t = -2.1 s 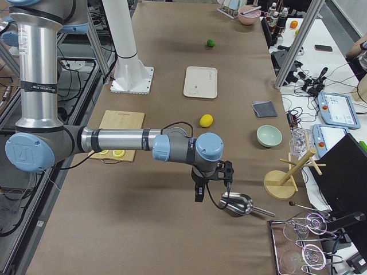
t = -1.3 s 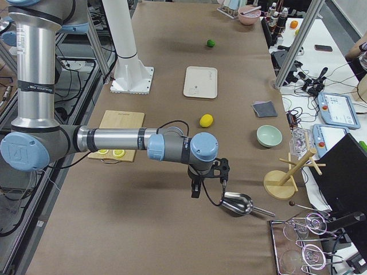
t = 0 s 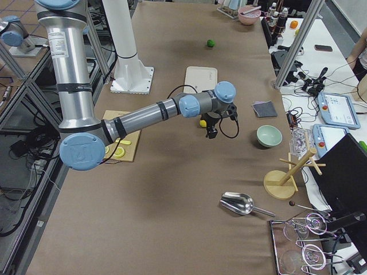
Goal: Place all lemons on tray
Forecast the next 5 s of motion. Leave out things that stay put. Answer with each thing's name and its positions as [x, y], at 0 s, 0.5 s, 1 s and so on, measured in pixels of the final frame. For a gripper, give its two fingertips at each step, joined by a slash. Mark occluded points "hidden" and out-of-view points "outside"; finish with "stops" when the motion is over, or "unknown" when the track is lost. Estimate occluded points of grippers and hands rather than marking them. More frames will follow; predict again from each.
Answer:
yellow lemon: [206, 120] [206, 120] [206, 120] [206, 120] [206, 120] [206, 120] [206, 119] [212, 104] [208, 94] [204, 86] [205, 87]
green lime: [210, 43] [210, 43] [210, 43] [210, 43] [210, 43] [210, 43] [210, 43] [210, 42] [213, 32] [216, 24] [217, 23]
left gripper: [209, 138]/[214, 136] [210, 129]/[214, 126] [210, 119]/[215, 117] [209, 118]/[215, 117] [207, 120]/[215, 121] [206, 121]/[215, 125] [206, 119]/[213, 124] [212, 103]/[219, 109] [207, 93]/[214, 98] [205, 85]/[211, 90] [212, 87]/[216, 91]
right gripper: outside outside [217, 27]/[221, 33] [216, 31]/[219, 36] [213, 36]/[217, 40] [211, 40]/[214, 44] [210, 41]/[213, 45] [210, 41]/[213, 45] [213, 30]/[216, 34] [216, 21]/[219, 26] [217, 20]/[220, 25]

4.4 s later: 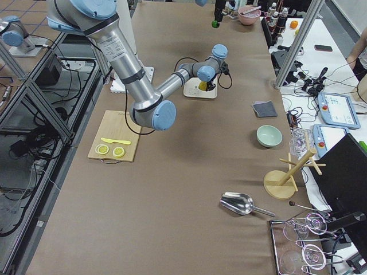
green lime: [216, 24] [217, 23] [218, 22] [218, 32] [218, 47] [213, 56] [207, 65] [204, 70] [204, 72] stops
left gripper: [204, 85]/[209, 90] [210, 87]/[215, 91] [217, 88]/[220, 92] [217, 99]/[221, 101] [216, 114]/[220, 114] [215, 130]/[219, 129] [215, 146]/[218, 144] [213, 161]/[216, 158] [210, 174]/[212, 172] [207, 185]/[209, 183] [207, 187]/[208, 184]
right gripper: [216, 22]/[218, 26] [217, 21]/[220, 25] [218, 19]/[222, 24] [218, 30]/[221, 34] [218, 44]/[221, 49] [213, 53]/[215, 58] [207, 62]/[210, 67] [204, 68]/[207, 73] [204, 70]/[207, 75] [205, 68]/[208, 73] [211, 53]/[213, 57]

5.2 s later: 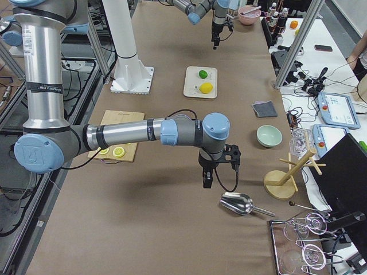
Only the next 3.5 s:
left gripper: [206, 188]/[208, 185] [203, 190]/[205, 187] [200, 192]/[202, 189] [197, 194]/[199, 190] stops
right gripper: [213, 46]/[215, 49] [210, 32]/[211, 34] [206, 17]/[208, 20] [204, 6]/[205, 7] outside outside outside outside

